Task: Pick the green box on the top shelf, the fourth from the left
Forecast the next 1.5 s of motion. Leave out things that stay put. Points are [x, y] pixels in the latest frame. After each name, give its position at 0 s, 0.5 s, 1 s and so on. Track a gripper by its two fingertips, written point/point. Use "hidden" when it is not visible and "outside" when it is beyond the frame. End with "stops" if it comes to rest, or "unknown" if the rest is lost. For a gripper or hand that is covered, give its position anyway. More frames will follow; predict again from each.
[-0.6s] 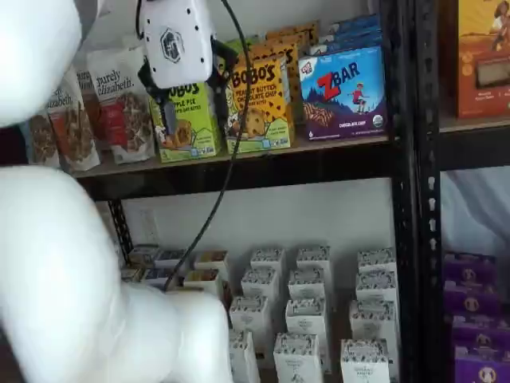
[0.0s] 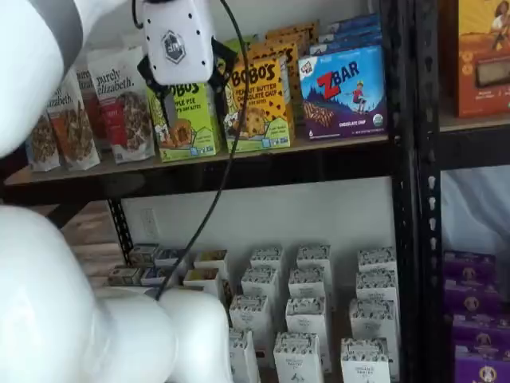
white gripper with black fingers: [171, 128]/[224, 120] [170, 123]/[222, 117] [166, 116]/[216, 111] [163, 109]/[211, 106]

